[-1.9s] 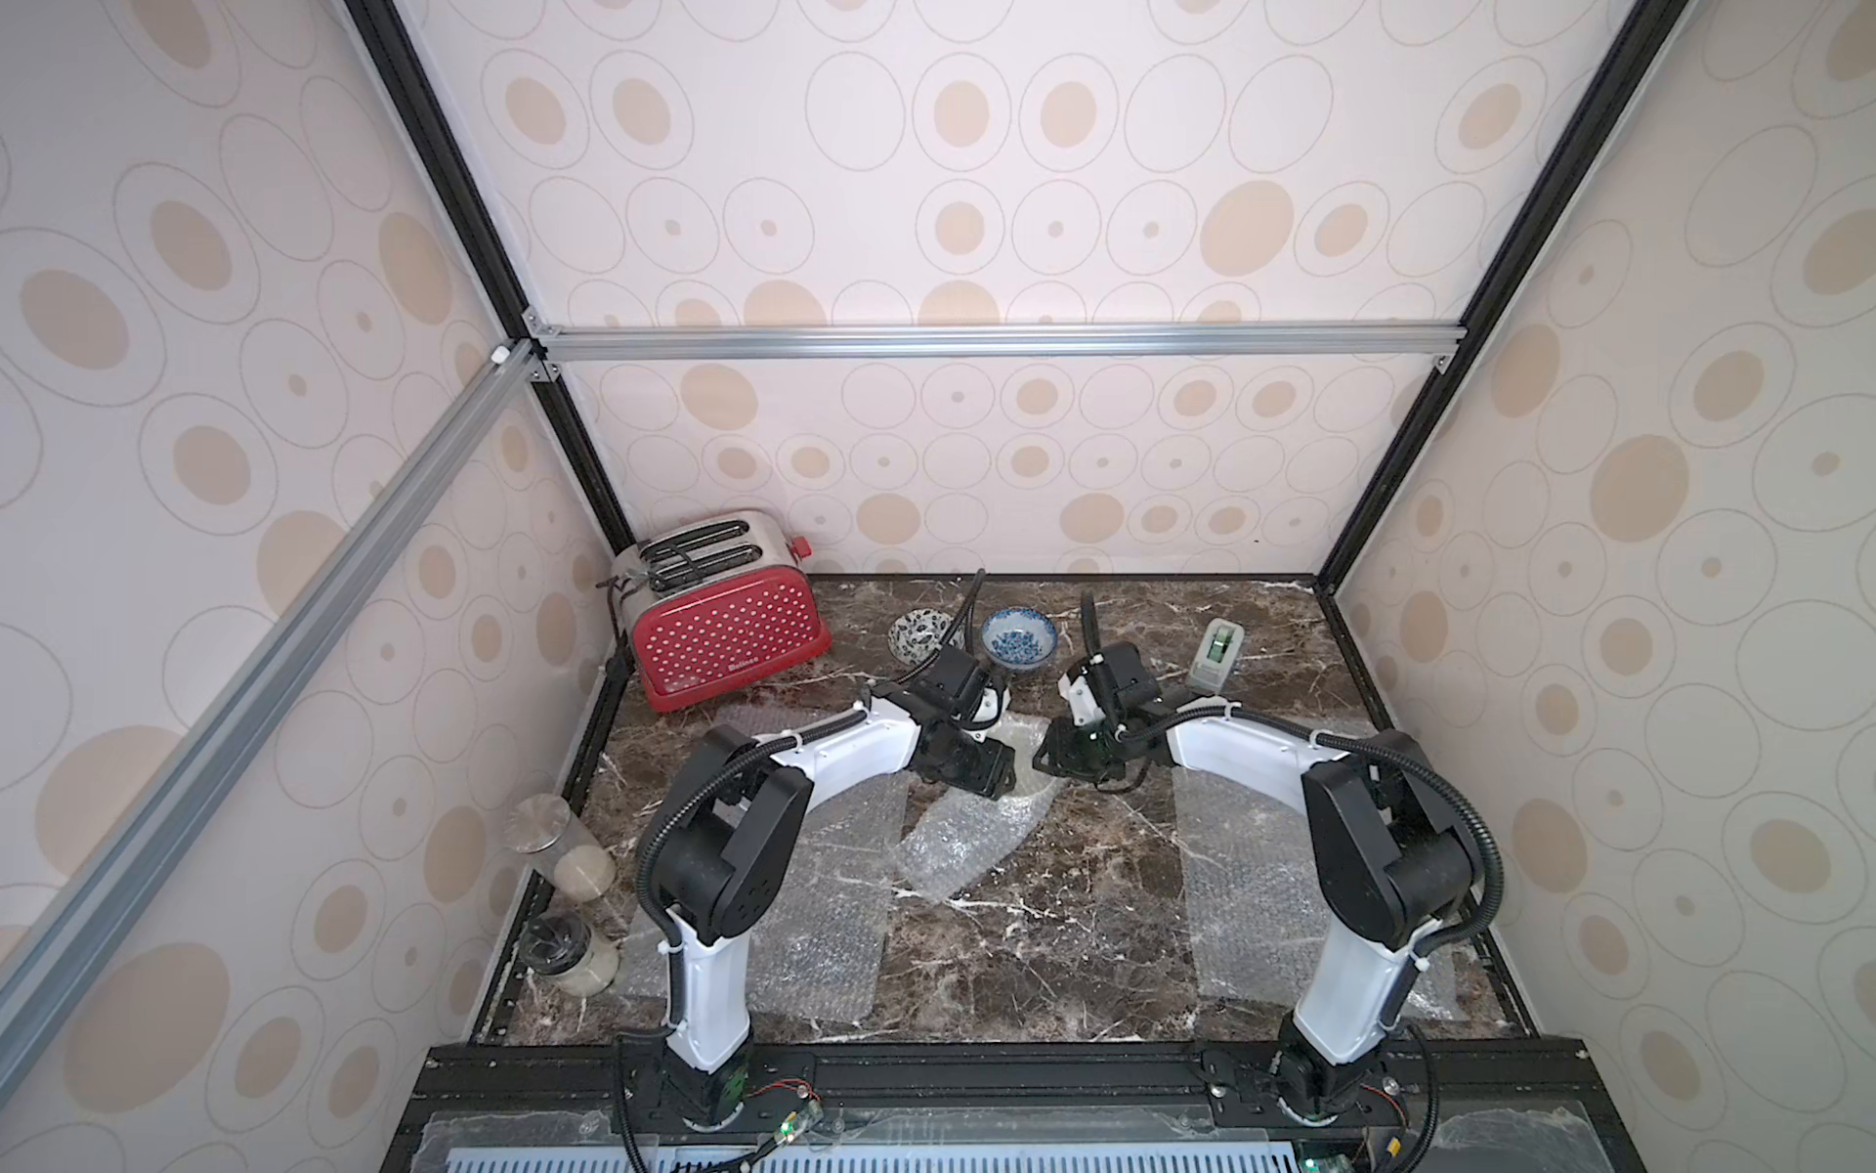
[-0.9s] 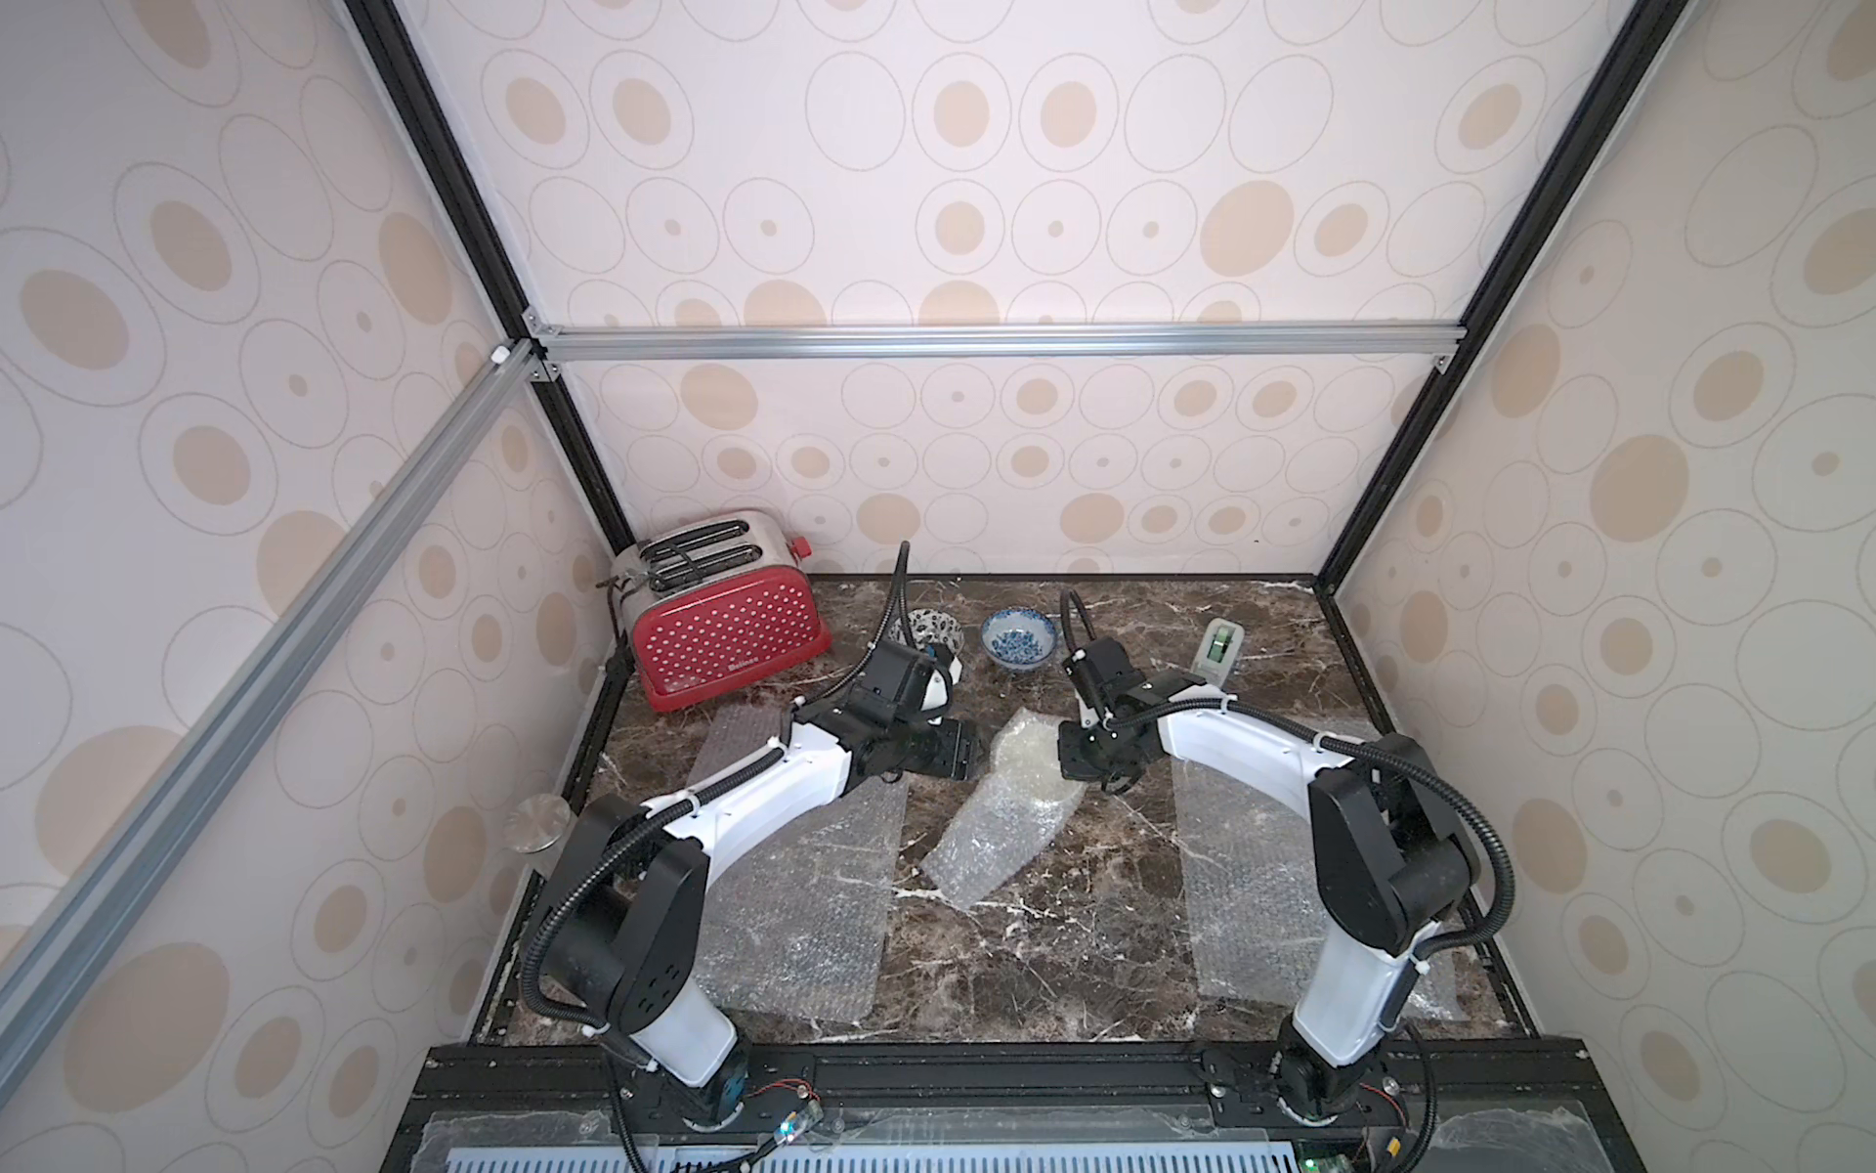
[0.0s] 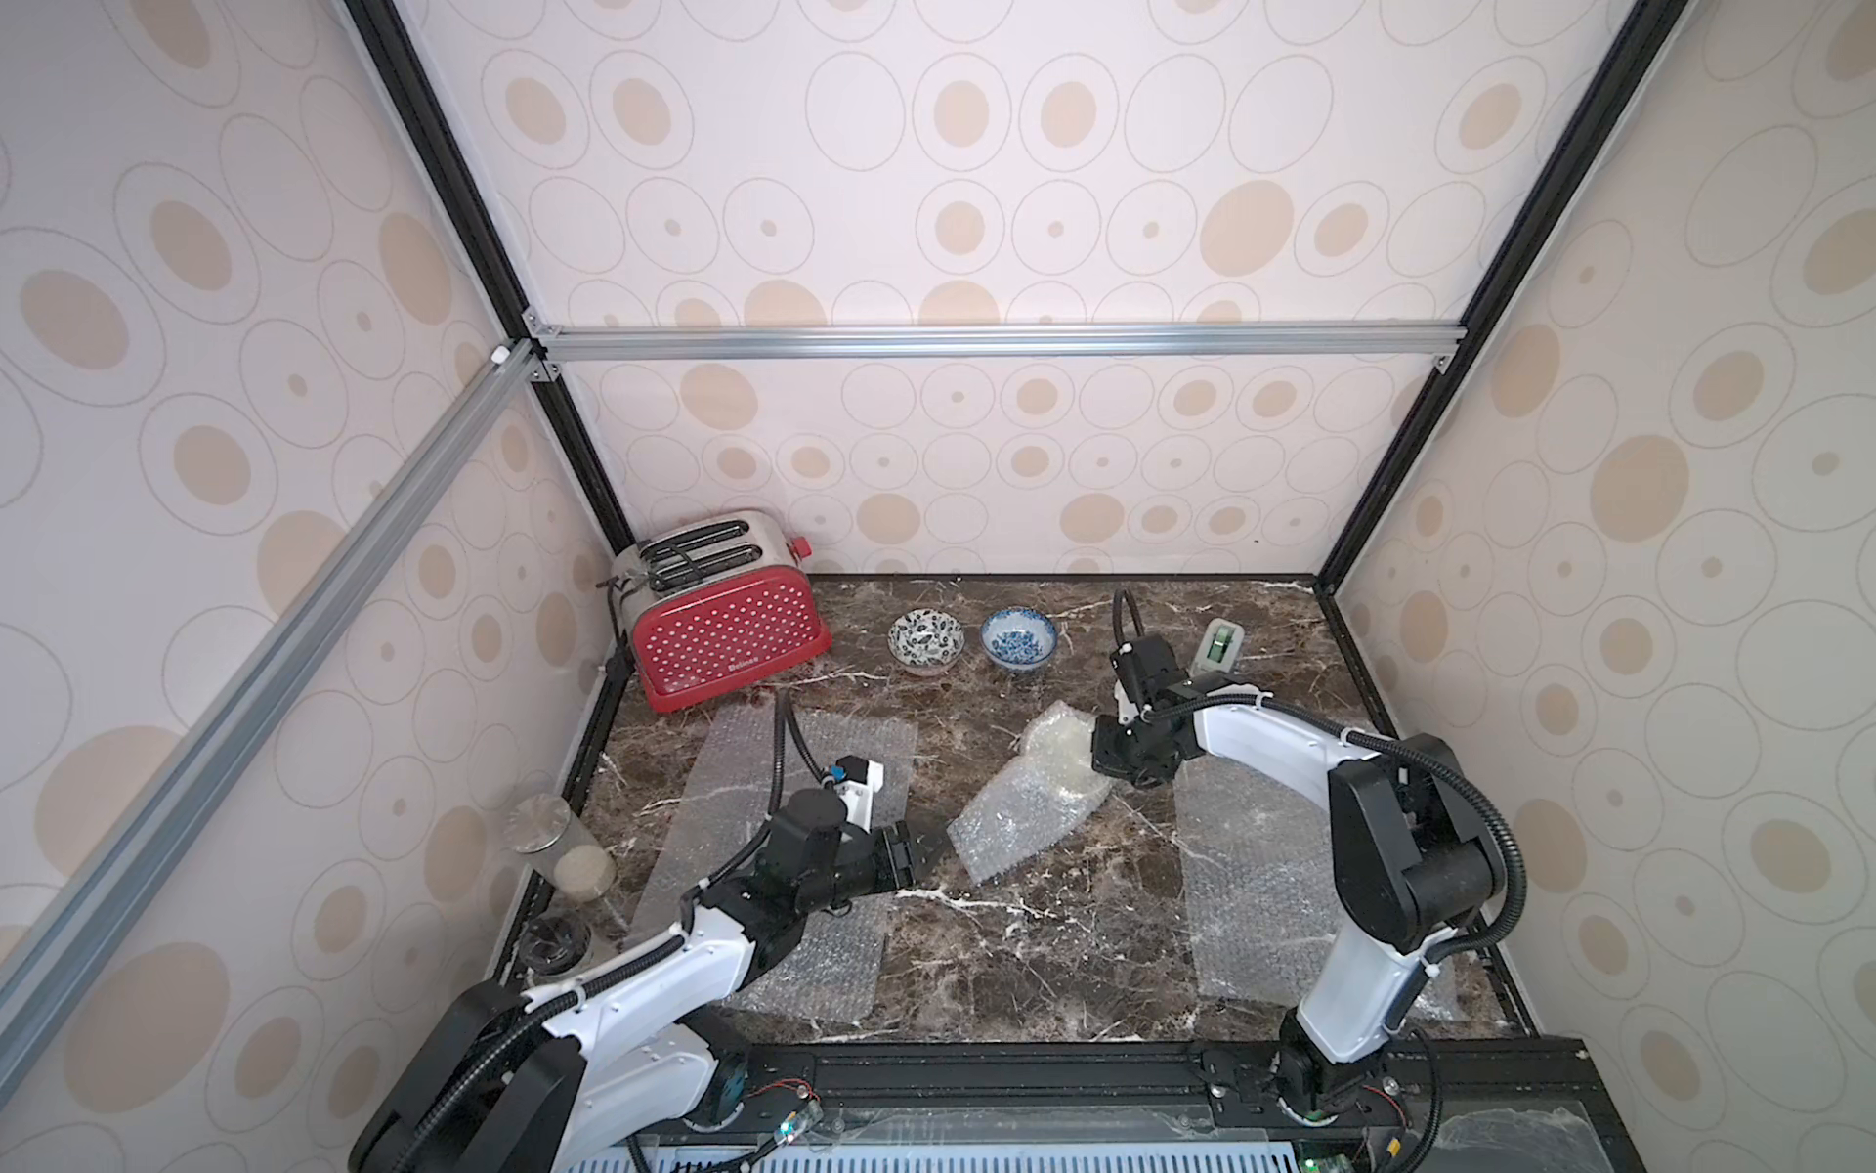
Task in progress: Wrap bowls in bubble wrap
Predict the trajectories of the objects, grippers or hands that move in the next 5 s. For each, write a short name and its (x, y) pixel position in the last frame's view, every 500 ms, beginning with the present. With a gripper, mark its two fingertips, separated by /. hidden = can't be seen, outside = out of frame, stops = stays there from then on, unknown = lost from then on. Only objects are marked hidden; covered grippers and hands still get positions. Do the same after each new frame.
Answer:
cream bowl: (1070, 751) (1073, 748) (1071, 748) (1069, 749) (1064, 752) (1050, 762) (1040, 772) stops
left gripper: (915, 886)/(912, 850) (926, 889)/(923, 856) (961, 875)/(981, 840) (973, 857)/(994, 829) (974, 835)/(982, 824) (981, 815)/(986, 806) (1004, 786)/(1007, 777) (1023, 770)/(1028, 761) (1042, 757)/(1047, 748) (1051, 762)/(1054, 753) (1030, 776)/(1036, 767)
right gripper: (1093, 760)/(1099, 768) (1096, 757)/(1102, 765) (1094, 759)/(1100, 768) (1093, 760)/(1098, 769) (1088, 764)/(1094, 773) (1077, 773)/(1083, 782) (1069, 781)/(1075, 790) stops

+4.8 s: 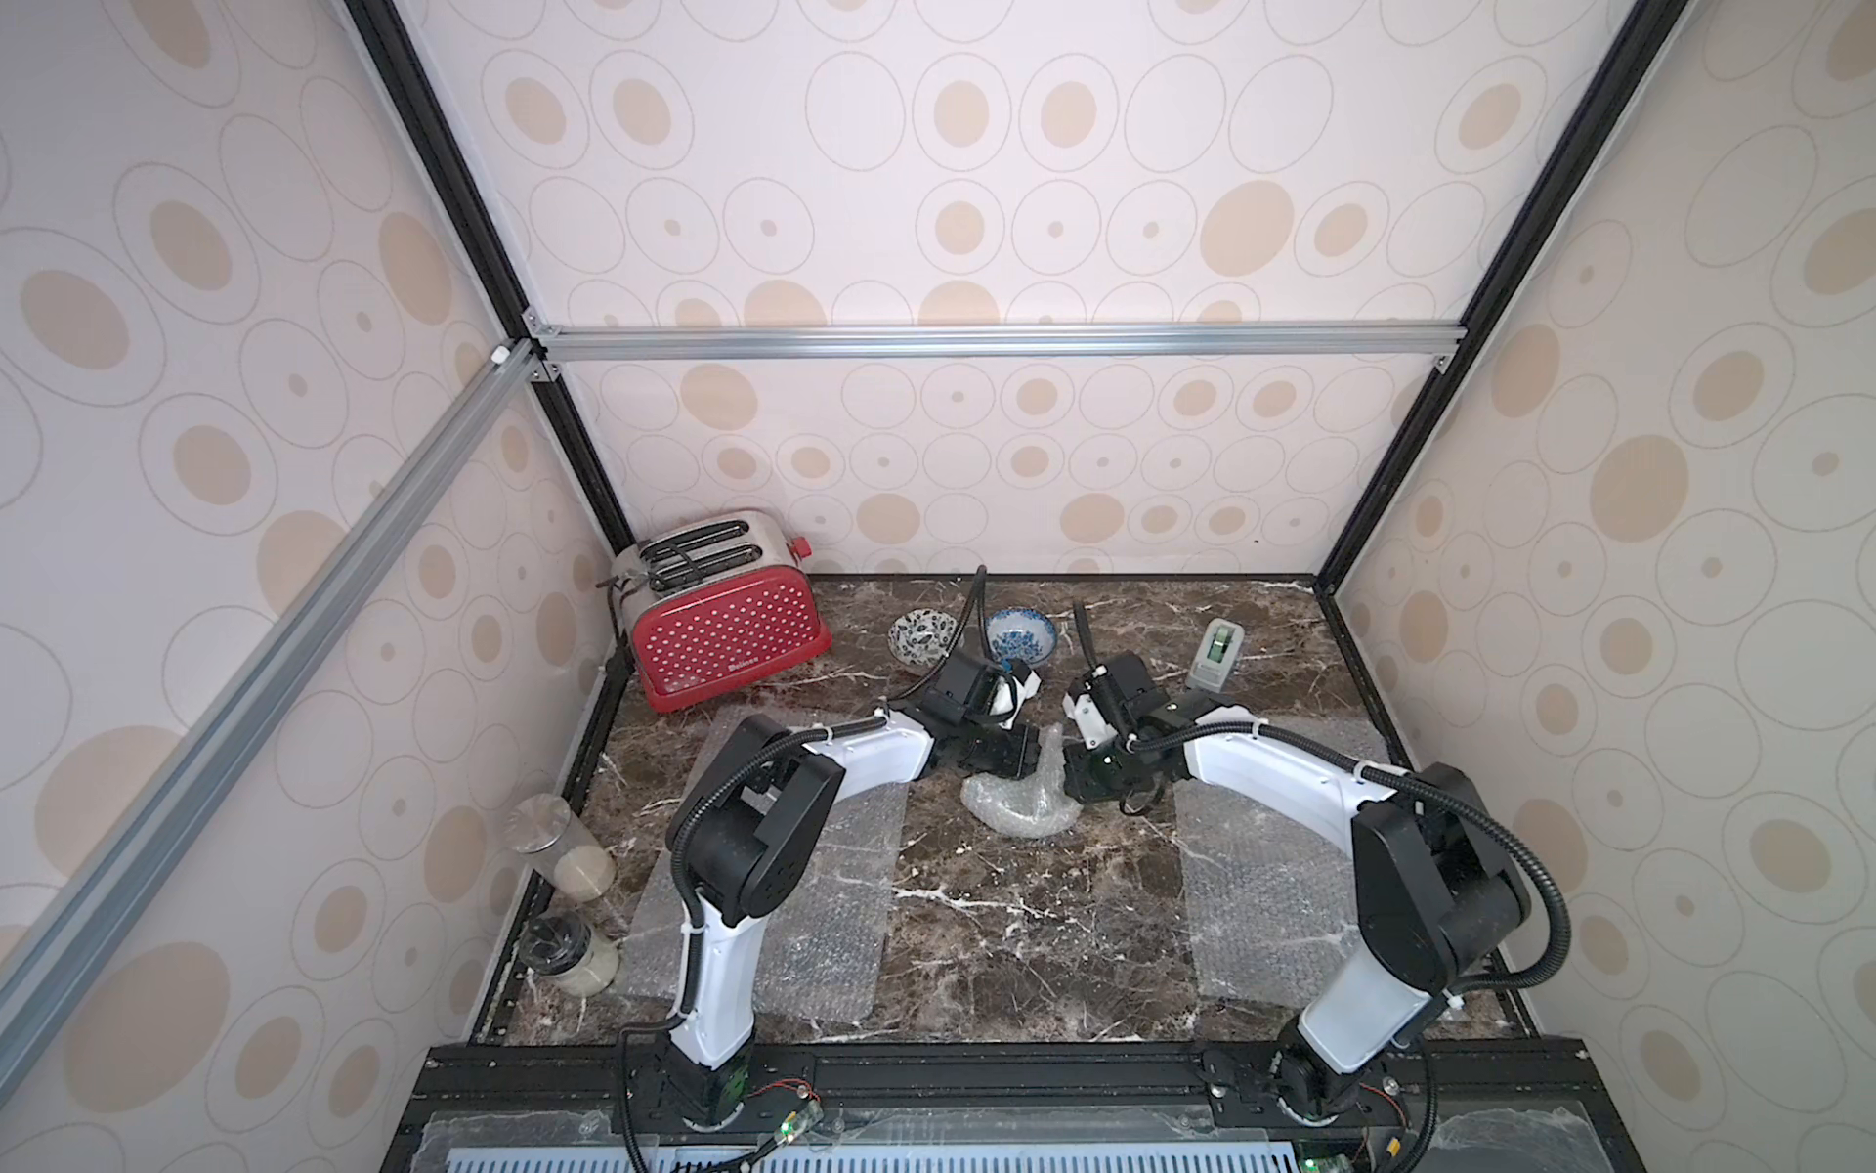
left gripper: (1032, 774)/(1038, 765) (1025, 778)/(1031, 770) (1023, 780)/(1029, 771) (1028, 778)/(1034, 769) (1035, 777)/(1041, 768) (1033, 777)/(1039, 768) (1022, 774)/(1032, 757) (998, 796)/(1016, 762) (983, 842)/(1005, 804) (985, 852)/(1003, 821) (992, 845)/(1008, 819)

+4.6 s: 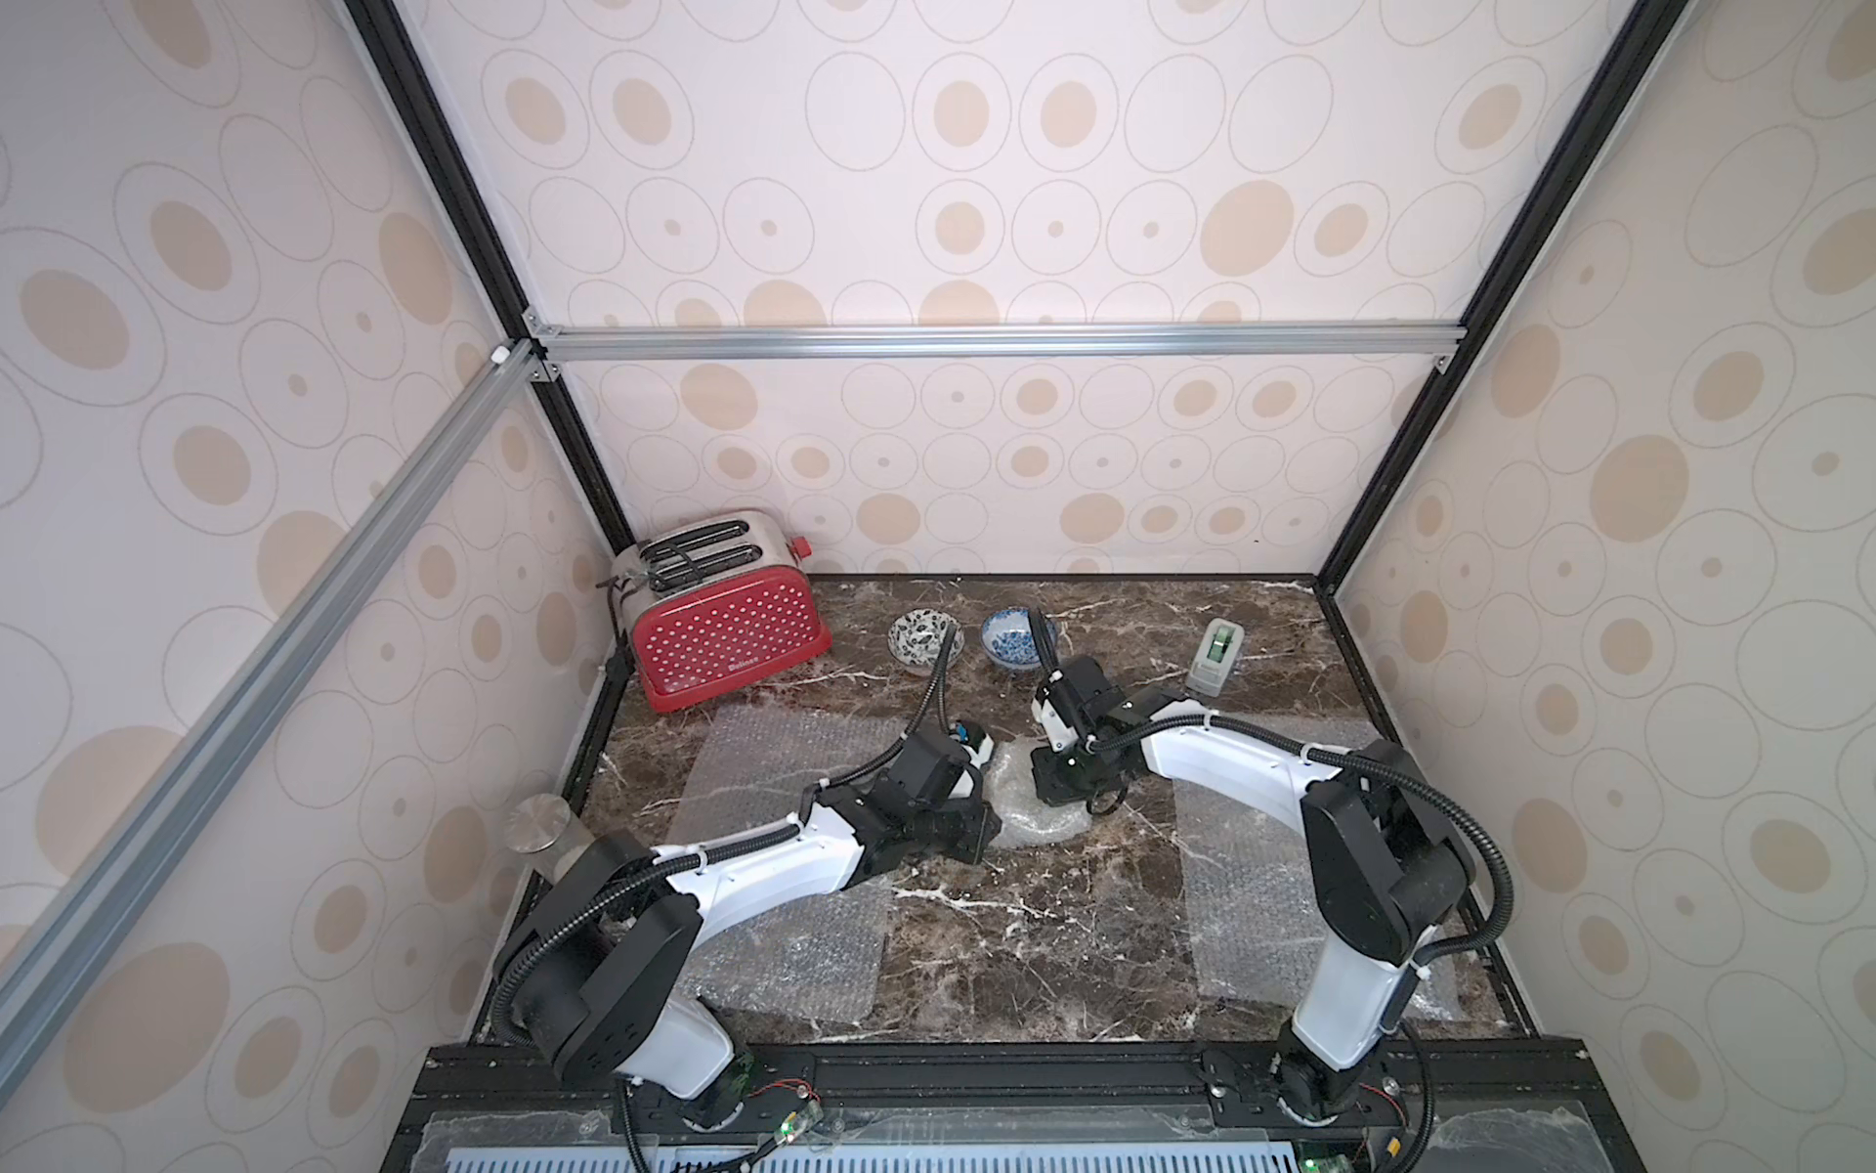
left gripper: (985, 853)/(1003, 824) (994, 843)/(1009, 818) (1004, 832)/(1015, 811) (1013, 822)/(1021, 805) (1018, 812)/(1026, 800) (1020, 809)/(1029, 798) (1020, 809)/(1029, 798) (1015, 804)/(1024, 793) (1004, 788)/(1015, 774) stops
right gripper: (1038, 792)/(1046, 804) (1036, 793)/(1045, 805) (1033, 794)/(1044, 806) (1033, 793)/(1045, 806) (1035, 776)/(1049, 794) (1020, 727)/(1035, 745) (1032, 760)/(1044, 774) (1046, 772)/(1056, 782) (1042, 790)/(1050, 799) stops

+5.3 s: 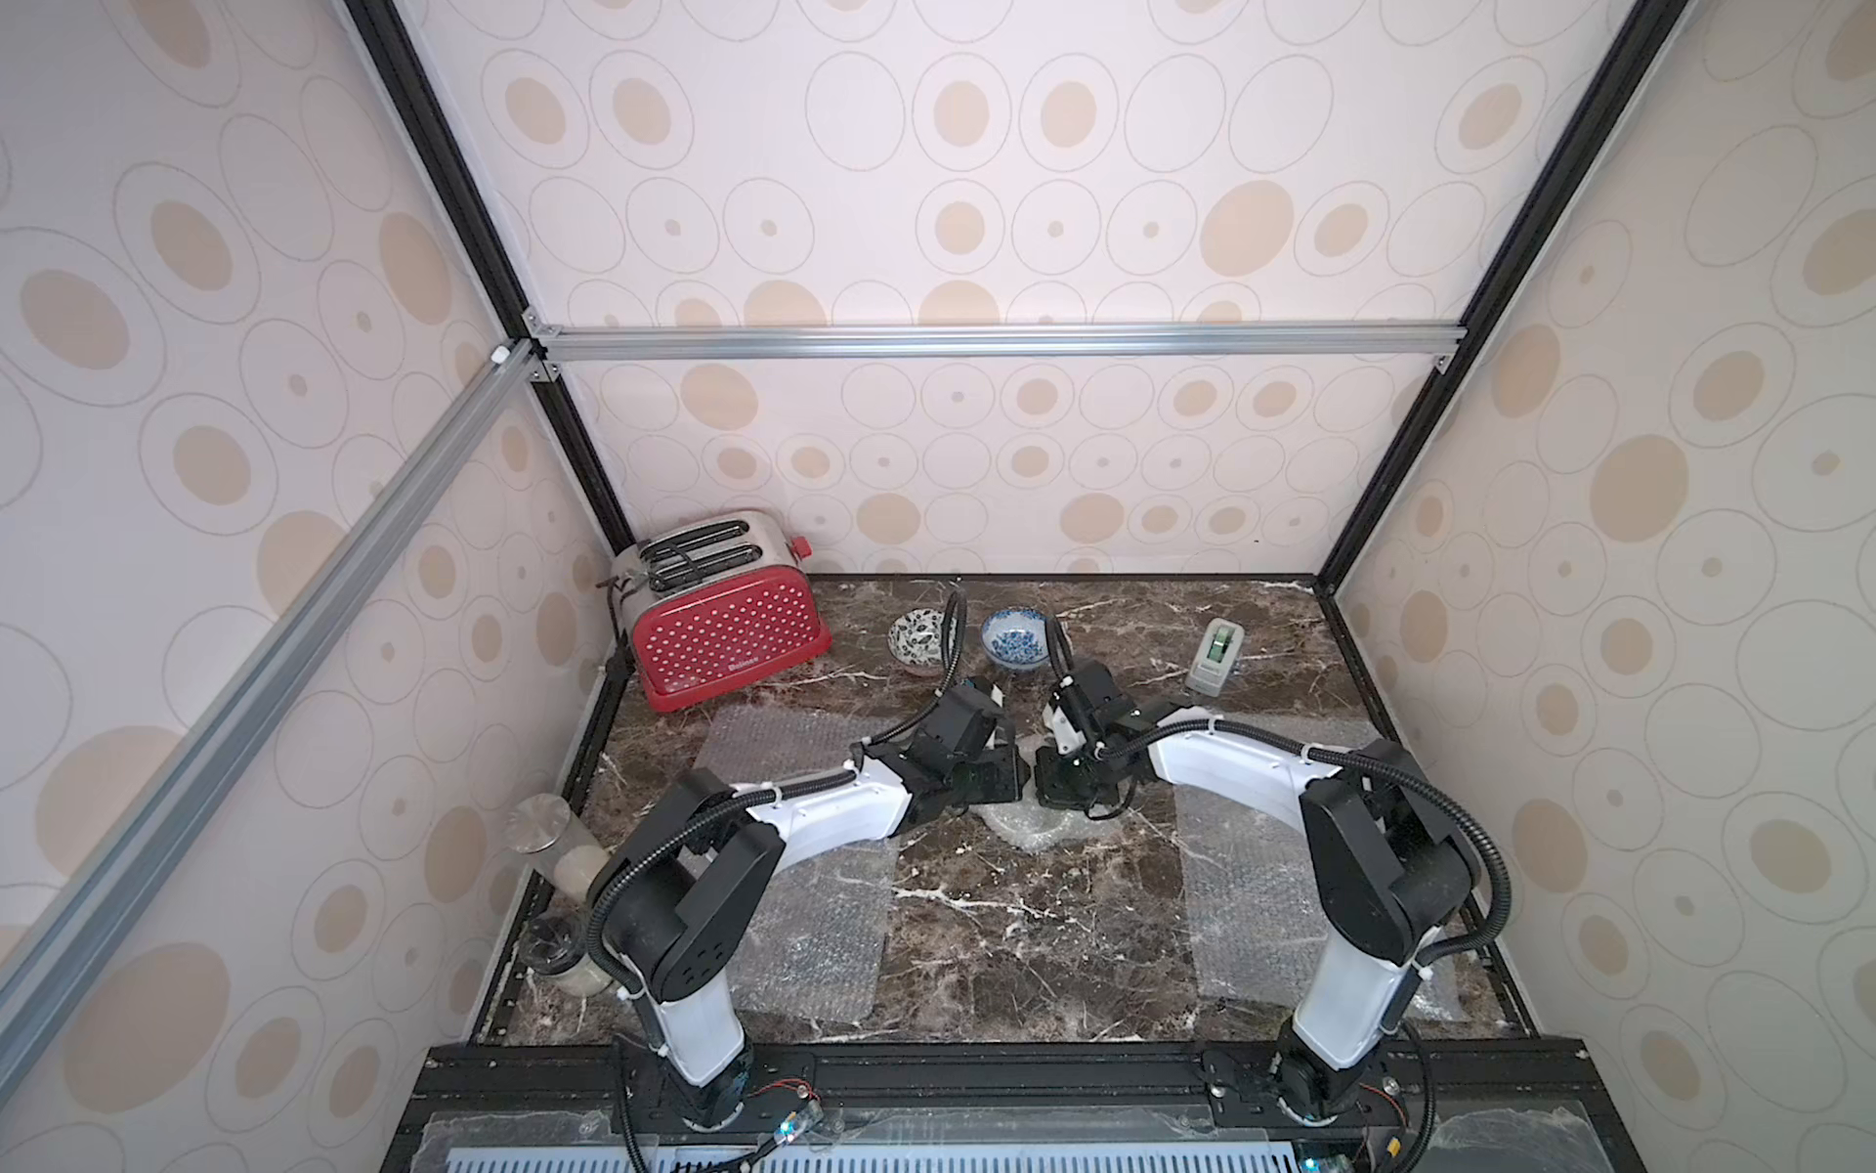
right gripper: (1038, 798)/(1046, 806) (1056, 767)/(1068, 782) (1094, 729)/(1110, 750) (1199, 669)/(1218, 693) (1223, 639)/(1235, 662) (1211, 654)/(1222, 674) (1211, 657)/(1219, 672) (1208, 657)/(1219, 672) (1206, 680)/(1217, 692) (1192, 702)/(1201, 711) (1172, 705)/(1181, 714)

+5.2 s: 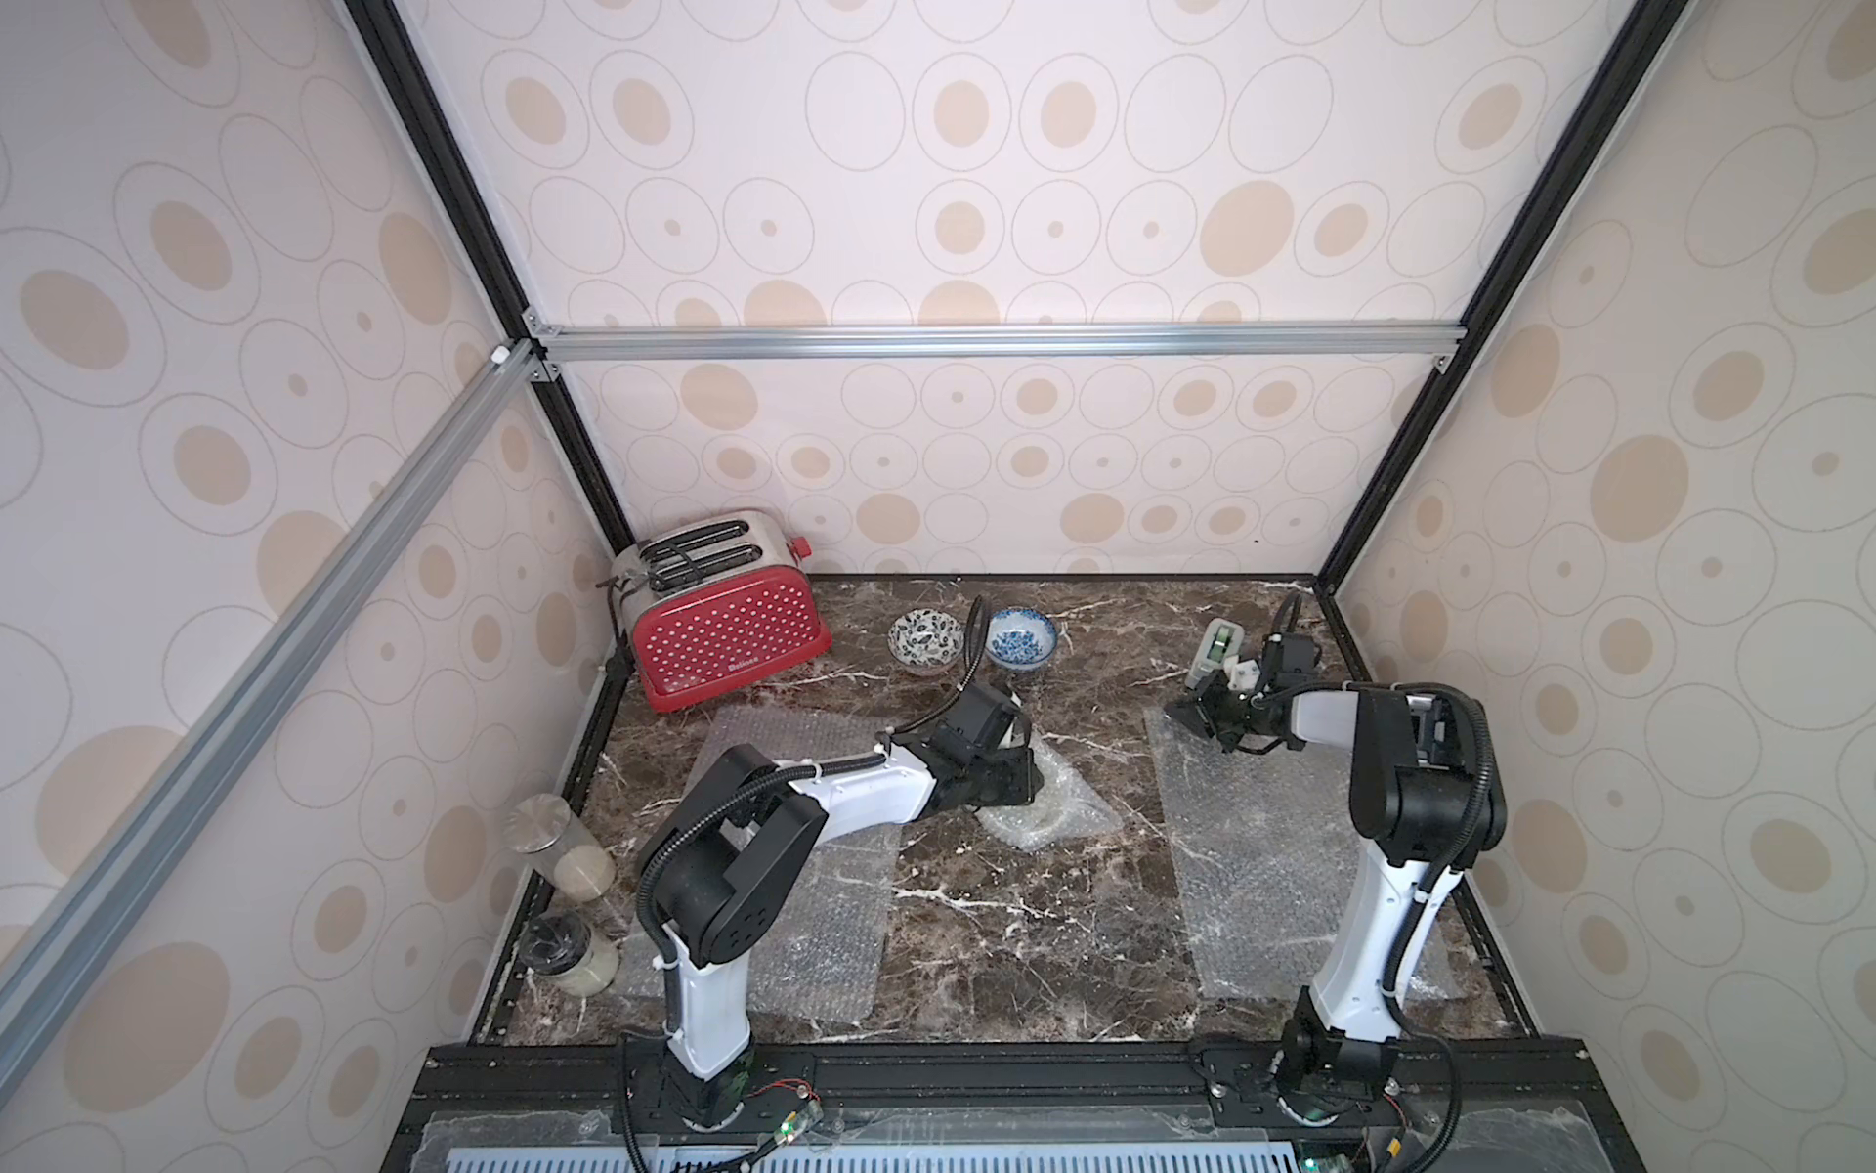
large bubble wrap sheet: (1287, 853) (1275, 833) stops
left gripper: (1029, 801)/(1044, 777) (1029, 801)/(1044, 777) (1029, 801)/(1044, 777) (1029, 801)/(1044, 777) (1029, 801)/(1044, 777) (1031, 801)/(1046, 777) (1032, 794)/(1046, 771) (1011, 773)/(1026, 749) (984, 763)/(1001, 738) (959, 765)/(980, 737) (944, 765)/(967, 736)
right gripper: (1164, 707)/(1172, 716) (1158, 674)/(1167, 683) (1187, 657)/(1196, 666) (1199, 616)/(1208, 628) (1116, 685)/(1124, 695) (1061, 721)/(1068, 728) (1041, 760)/(1047, 765) (1038, 775)/(1044, 781) (1030, 753)/(1036, 760) (1019, 713)/(1024, 721) (1010, 673)/(1016, 682)

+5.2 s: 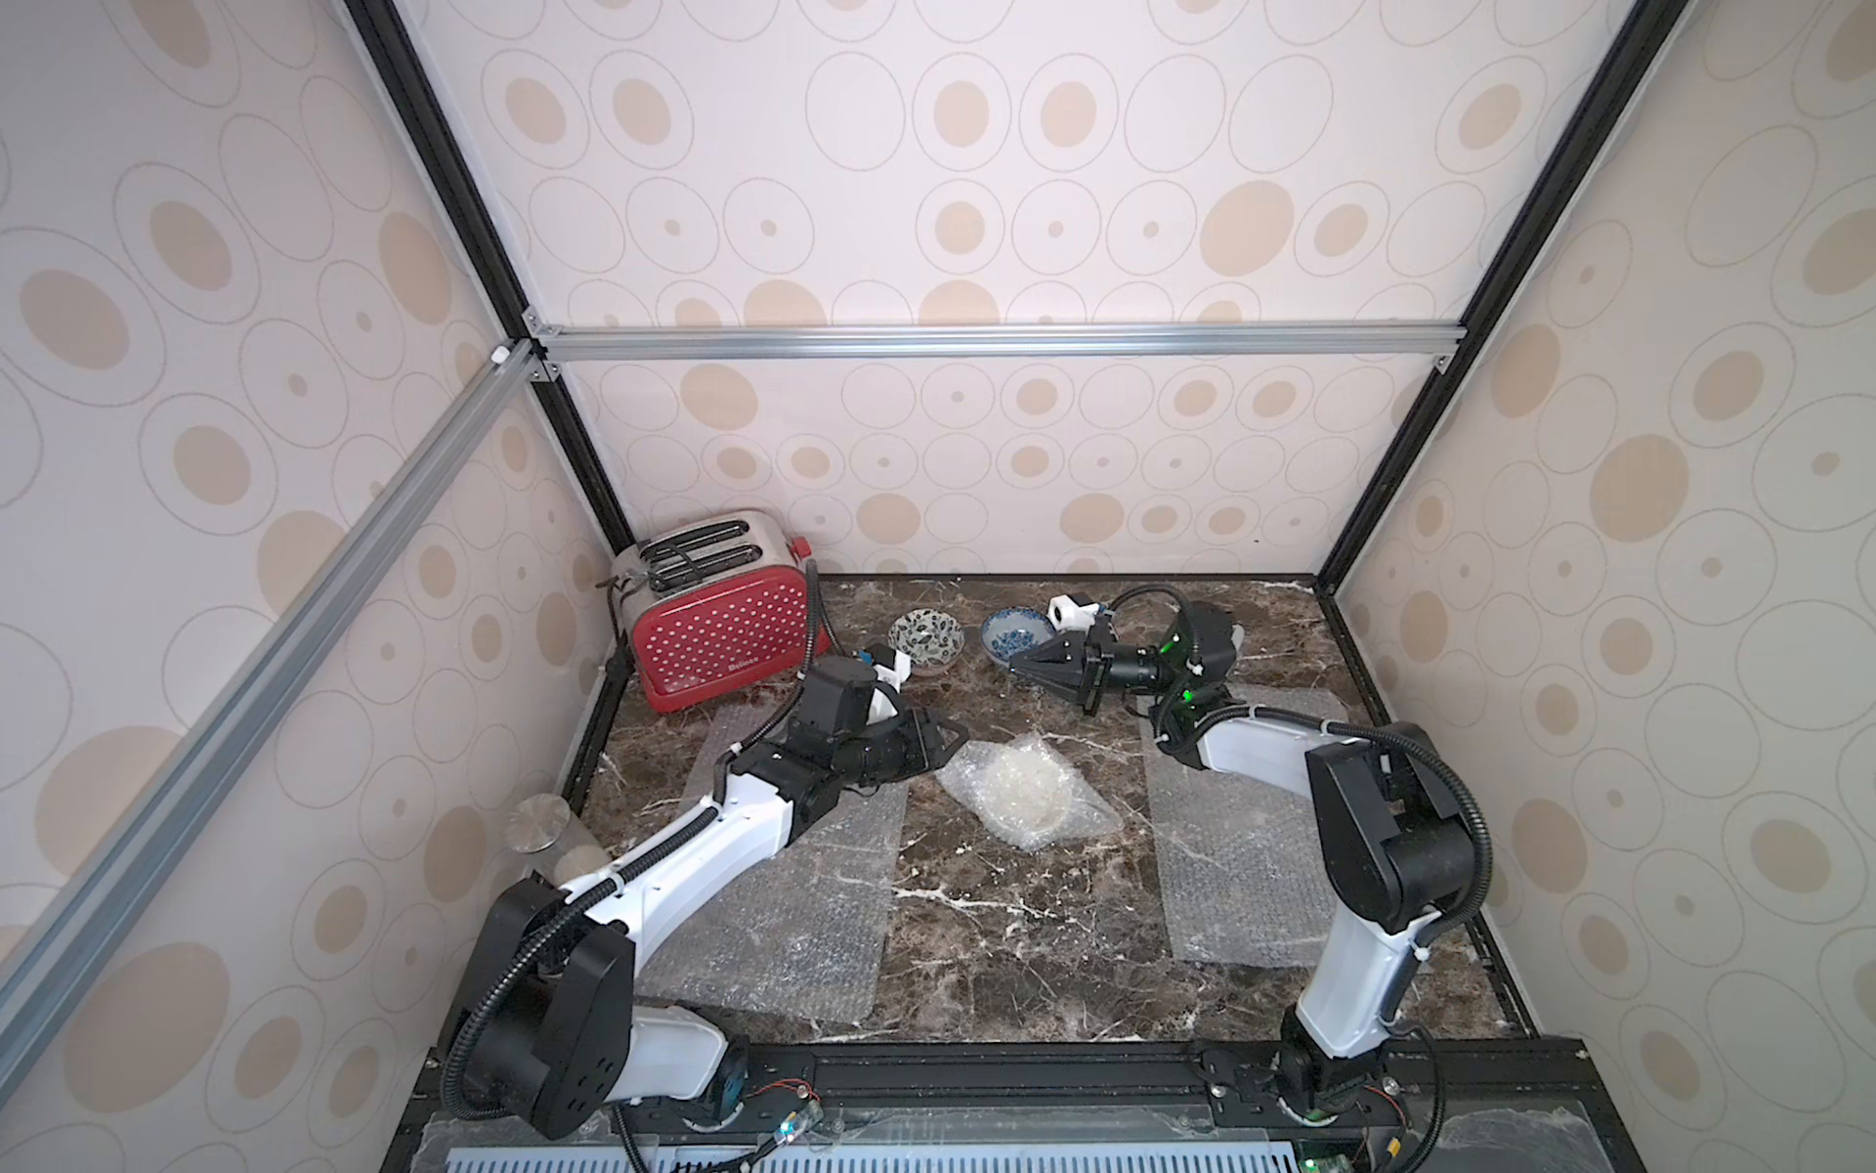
left gripper: (944, 765)/(967, 736) (944, 765)/(967, 736) (946, 768)/(969, 738) (950, 775)/(974, 749) (955, 785)/(979, 762) stops
right gripper: (1008, 660)/(1014, 669) (1020, 743)/(1026, 752) (1021, 778)/(1027, 785) (1019, 777)/(1025, 783) (1017, 769)/(1023, 775) (1017, 741)/(1023, 747) (1022, 761)/(1028, 767) (1034, 727)/(1043, 735) (1016, 738)/(1027, 750) (1003, 736)/(1015, 748) (1003, 777)/(1017, 792)

